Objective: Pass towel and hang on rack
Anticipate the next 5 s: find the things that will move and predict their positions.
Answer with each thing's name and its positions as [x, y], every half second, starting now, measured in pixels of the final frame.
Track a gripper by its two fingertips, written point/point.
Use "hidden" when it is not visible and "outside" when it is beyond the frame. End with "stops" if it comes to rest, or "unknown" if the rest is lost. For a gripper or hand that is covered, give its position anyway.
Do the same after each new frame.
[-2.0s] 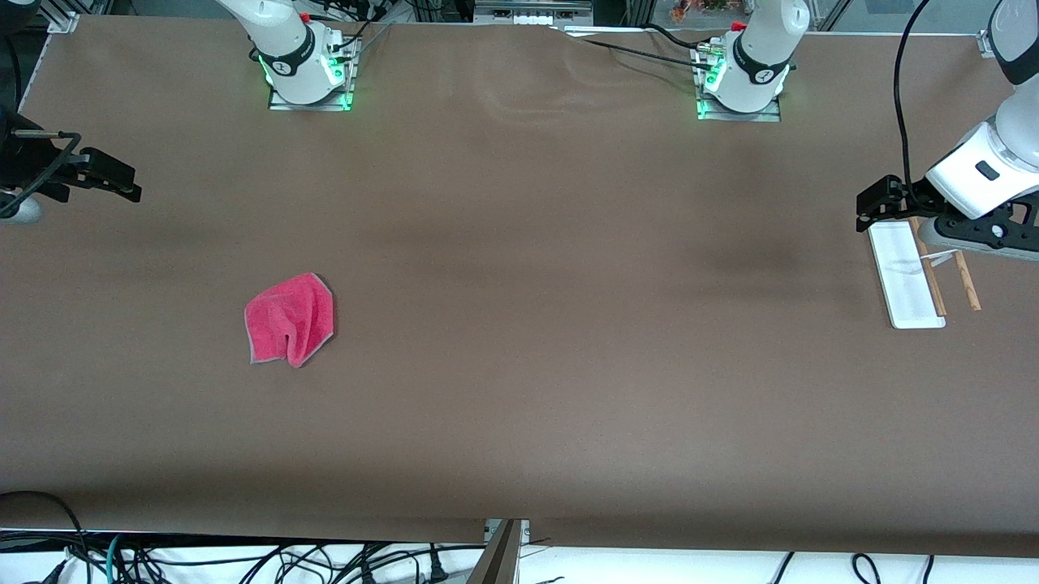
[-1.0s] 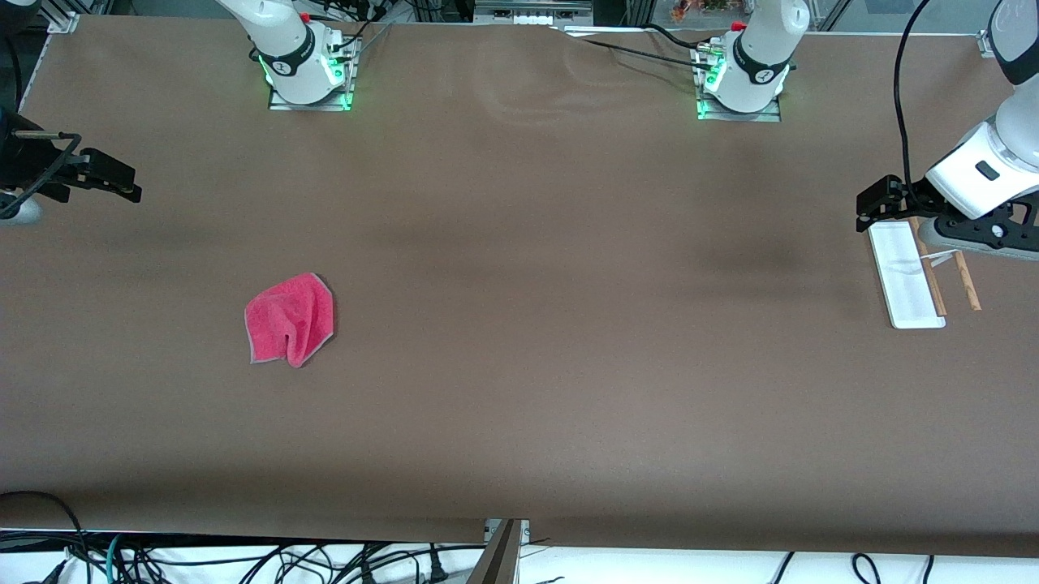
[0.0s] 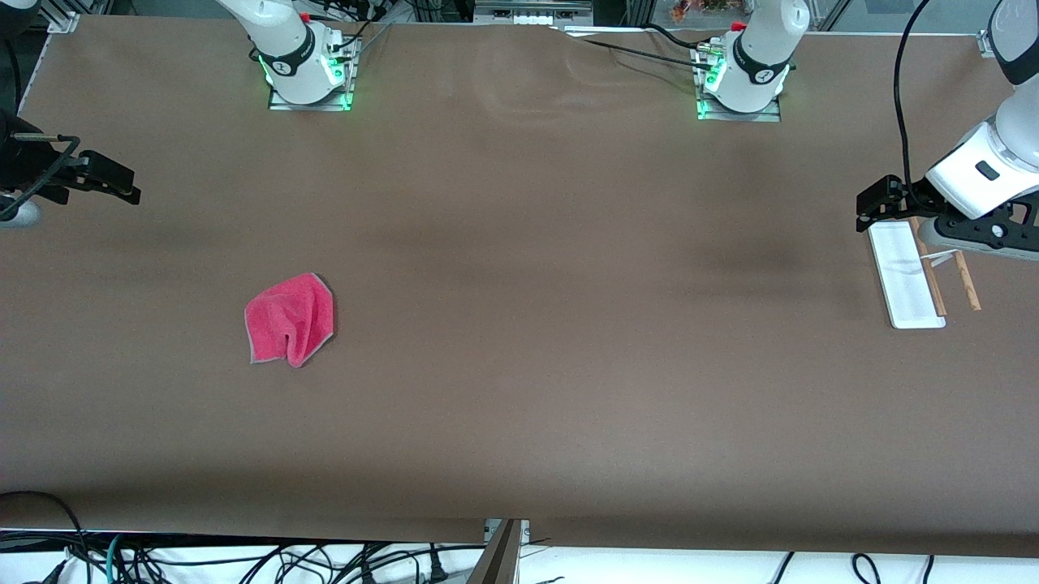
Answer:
robot's right gripper: [69, 198]/[135, 198] [69, 198]/[134, 199] [73, 203]/[138, 203] [94, 238]/[156, 239] [136, 284]/[191, 284] [179, 315]/[229, 314] [201, 355]/[249, 352] [217, 373]/[262, 369] [221, 370]/[265, 364] [225, 367]/[268, 361] [229, 366]/[268, 360]

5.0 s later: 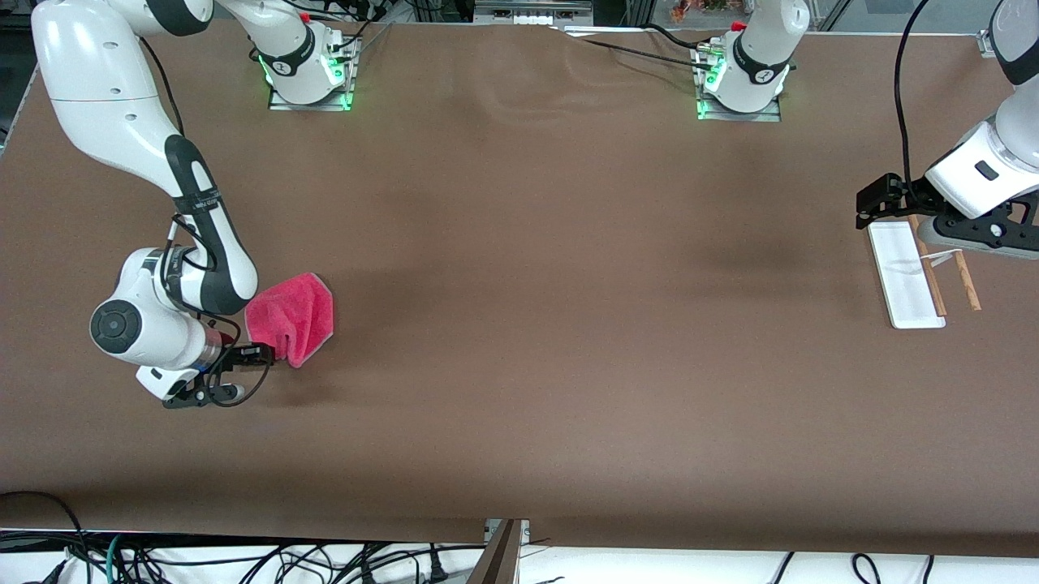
pink towel: [291, 320] [291, 320] [291, 320] [291, 320] [290, 320] [289, 322] [290, 329] [292, 340] [293, 352] [328, 354] [371, 322]
robot's left gripper: [860, 223]/[924, 234] [860, 223]/[924, 234] [860, 223]/[924, 234] [860, 223]/[924, 234] [860, 223]/[924, 234] [861, 223]/[925, 234] [861, 223]/[925, 234] [862, 224]/[926, 234] [864, 224]/[928, 234] [863, 225]/[926, 235] [784, 234]/[841, 253]
robot's right gripper: [229, 365]/[268, 360] [237, 364]/[260, 361] [248, 361]/[254, 360] [253, 359]/[253, 359] [252, 358]/[252, 358] [242, 355]/[243, 355] [225, 351]/[226, 351] [219, 345]/[220, 345] [233, 343]/[233, 343] [279, 326]/[280, 326] [328, 297]/[329, 297]

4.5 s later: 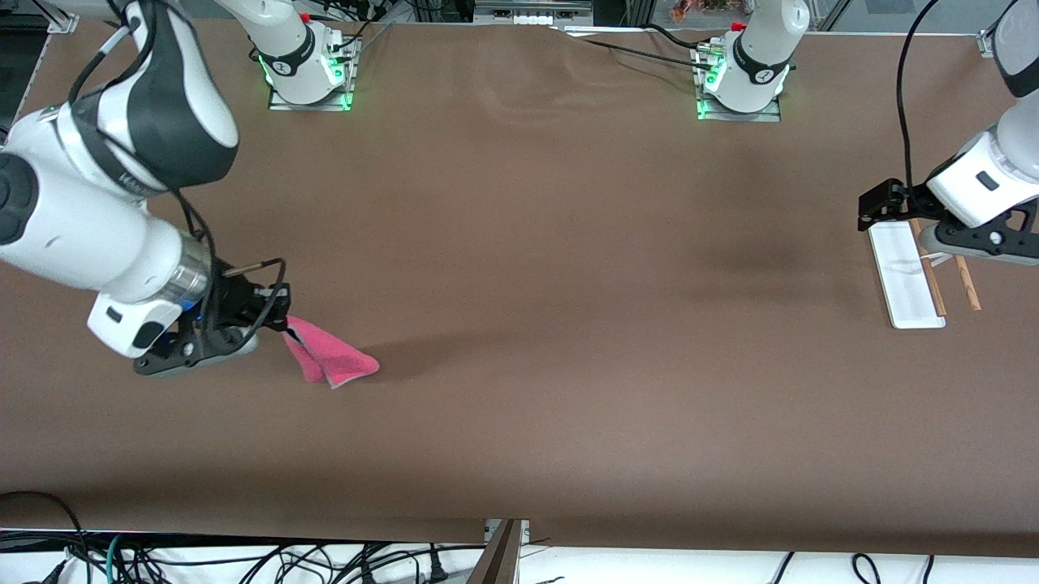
pink towel: [328, 354] [371, 322] [446, 296] [505, 264] [564, 232] [581, 225] [585, 224] [563, 235] [586, 226] [562, 227] [565, 228]
robot's left gripper: [863, 225]/[926, 235] [784, 234]/[841, 253] [711, 229]/[747, 259] [680, 229]/[699, 274] [639, 242]/[647, 292] [616, 219]/[619, 271] [606, 218]/[610, 270] [602, 217]/[604, 269] [604, 225]/[607, 277] [584, 232]/[584, 256] [585, 247]/[585, 248]
robot's right gripper: [279, 326]/[280, 326] [328, 297]/[329, 297] [418, 254]/[419, 254] [495, 219]/[495, 219] [556, 183]/[557, 183] [575, 175]/[575, 175] [585, 171]/[586, 171] stops

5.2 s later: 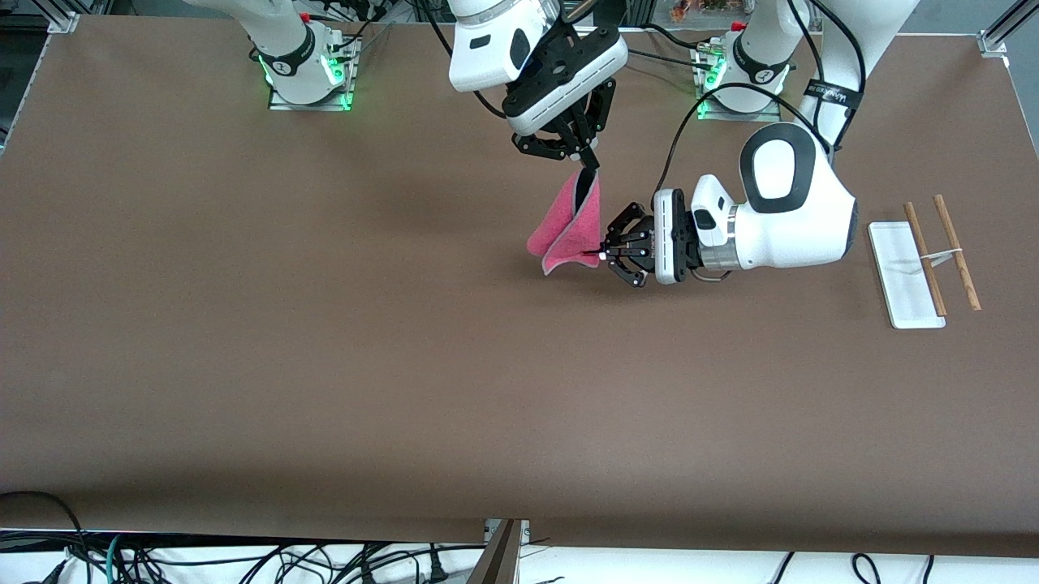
pink towel: [567, 229] [565, 264] [617, 290] [747, 303] [861, 294] [918, 270] [931, 260] stops
robot's left gripper: [587, 249]/[587, 250] [593, 252]/[593, 253] [645, 267]/[646, 268] [774, 283]/[774, 284] [892, 271]/[893, 272] [965, 239]/[965, 240] [1001, 223]/[1002, 224] [994, 238]/[995, 239] [989, 239]/[996, 245] [1001, 234]/[1036, 259] [968, 232]/[1017, 255]
robot's right gripper: [592, 168]/[592, 167] [578, 178]/[603, 159] [537, 199]/[598, 160] [434, 248]/[500, 223] [349, 281]/[421, 264] [220, 322]/[297, 314] [91, 318]/[169, 316] [71, 277]/[142, 281] [91, 262]/[159, 264] [68, 242]/[137, 247] [79, 222]/[147, 225]

